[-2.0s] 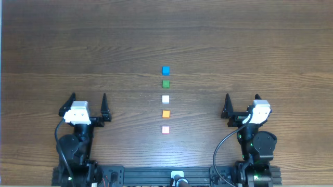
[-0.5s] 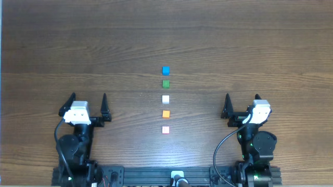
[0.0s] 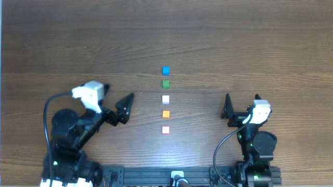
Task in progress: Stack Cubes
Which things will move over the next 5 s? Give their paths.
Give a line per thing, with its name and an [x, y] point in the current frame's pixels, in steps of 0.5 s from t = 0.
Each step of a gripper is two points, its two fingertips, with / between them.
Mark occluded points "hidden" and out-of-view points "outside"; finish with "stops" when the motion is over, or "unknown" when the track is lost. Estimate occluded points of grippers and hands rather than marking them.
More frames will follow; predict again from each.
robot's left gripper: [106, 87]/[128, 94] [166, 101]/[188, 110] [161, 131]/[186, 131] [154, 136]/[176, 132] [155, 132]/[174, 129] [157, 130]/[173, 130] [163, 130]/[168, 130] [167, 124]/[172, 124] [163, 99]/[168, 99] stops

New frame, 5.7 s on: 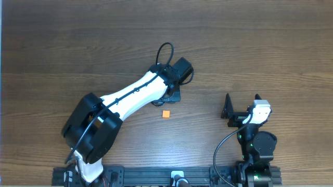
robot's left gripper: [163, 98]/[168, 98] [164, 98]/[169, 98] [161, 98]/[171, 97] [155, 103]/[178, 101] [156, 117]/[178, 118] [160, 117]/[175, 117] [161, 116]/[172, 116] [163, 116]/[169, 116] [164, 116]/[169, 116] [164, 106]/[170, 105] [163, 94]/[169, 94]

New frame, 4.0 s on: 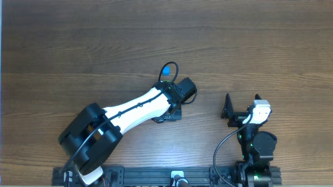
robot's left gripper: [164, 116]/[169, 116] [164, 106]/[170, 105] [163, 94]/[169, 94] [163, 96]/[169, 96] [163, 97]/[169, 97] [163, 98]/[169, 97] [161, 98]/[171, 97] [147, 87]/[171, 82] [95, 44]/[120, 32] [63, 50]/[92, 42] [71, 80]/[100, 80]

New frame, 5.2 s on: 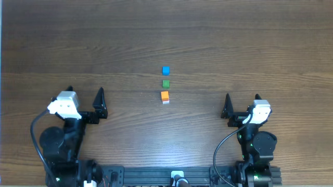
robot's left gripper: [73, 87]/[101, 88] [82, 88]/[110, 93] [87, 91]/[114, 97] [89, 92]/[117, 99] [76, 94]/[105, 95] stops
robot's right gripper: [228, 94]/[255, 95] [228, 94]/[255, 95] [228, 94]/[255, 95] [228, 94]/[255, 95] [228, 94]/[255, 95] [228, 94]/[255, 95] [228, 94]/[255, 95] [227, 94]/[253, 94] [225, 90]/[254, 85] [214, 58]/[242, 58] [165, 65]/[190, 63]

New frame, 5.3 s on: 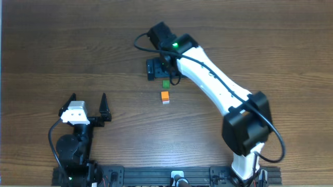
green cube: [166, 84] [166, 84] [166, 84] [166, 84] [166, 85] [166, 82] [166, 79] [166, 81] [165, 86] [165, 91] [165, 93]
robot's right gripper: [153, 75]/[177, 73] [153, 81]/[176, 80] [156, 82]/[177, 81] [160, 84]/[174, 83] [164, 84]/[170, 84] [166, 84]/[169, 84] [165, 74]/[169, 74] [163, 90]/[167, 89] stops

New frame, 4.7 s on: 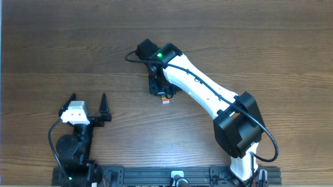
robot's right gripper: [163, 92]/[167, 92] [163, 92]/[167, 91] [163, 92]/[167, 92] [153, 93]/[177, 91] [153, 83]/[178, 82] [155, 66]/[179, 64] [158, 70]/[180, 68] [162, 71]/[174, 71] [163, 71]/[168, 71] [166, 72]/[167, 72] [168, 64]/[170, 64]

